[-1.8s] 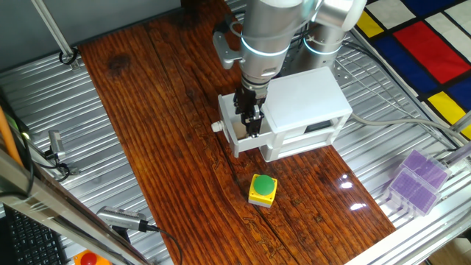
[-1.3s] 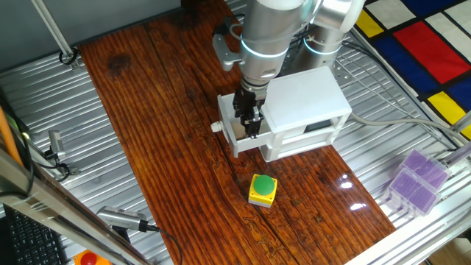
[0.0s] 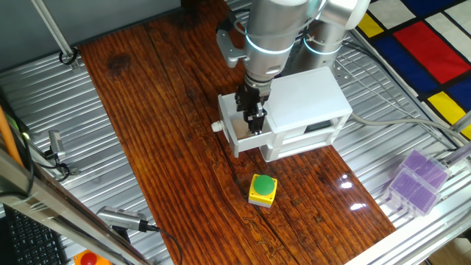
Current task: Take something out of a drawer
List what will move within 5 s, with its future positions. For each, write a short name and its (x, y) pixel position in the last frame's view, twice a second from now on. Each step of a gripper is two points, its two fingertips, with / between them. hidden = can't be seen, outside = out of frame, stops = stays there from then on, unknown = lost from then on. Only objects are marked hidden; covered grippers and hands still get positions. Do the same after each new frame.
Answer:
wooden block: (243, 130) (244, 130) (244, 127) (244, 120) (244, 110) (242, 93) (233, 79) (213, 85) (203, 93) (202, 99) (201, 102)
gripper: (250, 133)/(240, 112) (248, 136)/(239, 115) (246, 129)/(239, 114) (251, 116)/(244, 101) (249, 106)/(241, 91) (249, 87)/(240, 72) (233, 73)/(222, 60) (212, 85)/(199, 75) (205, 101)/(190, 94) (206, 101)/(192, 93) (209, 100)/(195, 91)

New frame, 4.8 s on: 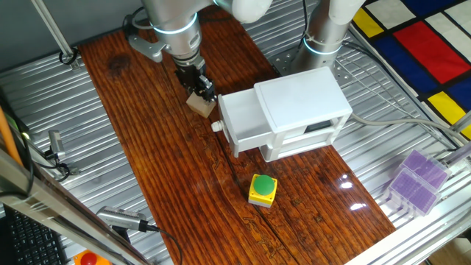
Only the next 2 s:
gripper: (208, 101)/(194, 93) (207, 100)/(194, 92) (208, 100)/(194, 92) (208, 100)/(193, 93) (204, 109)/(189, 103)

